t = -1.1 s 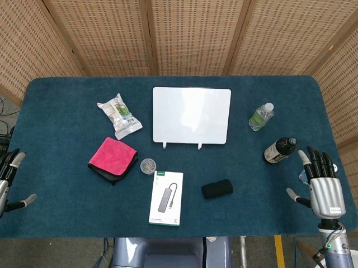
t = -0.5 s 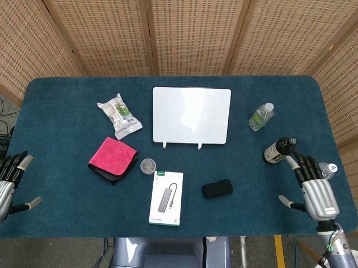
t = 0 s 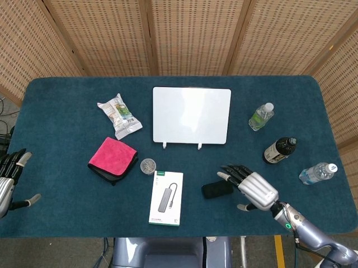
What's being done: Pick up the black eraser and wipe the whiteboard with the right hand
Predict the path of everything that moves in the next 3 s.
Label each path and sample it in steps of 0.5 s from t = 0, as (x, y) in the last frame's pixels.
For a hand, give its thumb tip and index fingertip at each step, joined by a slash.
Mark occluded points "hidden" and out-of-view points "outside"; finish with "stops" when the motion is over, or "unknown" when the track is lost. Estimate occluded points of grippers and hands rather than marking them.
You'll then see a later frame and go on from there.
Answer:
black eraser: (217, 189) (217, 189) (217, 189) (214, 188) (208, 151) (204, 129) (201, 127)
left robot hand: (40, 195)/(31, 153) (39, 194)/(28, 152) (37, 193)/(26, 151) (36, 192)/(25, 150) (36, 190)/(24, 148) (36, 189)/(23, 147) (35, 188)/(21, 146)
right robot hand: (238, 206)/(218, 173) (228, 203)/(208, 177) (222, 197)/(205, 178) (216, 196)/(202, 178) (209, 159)/(200, 141) (204, 137)/(195, 116) (199, 134)/(187, 102)

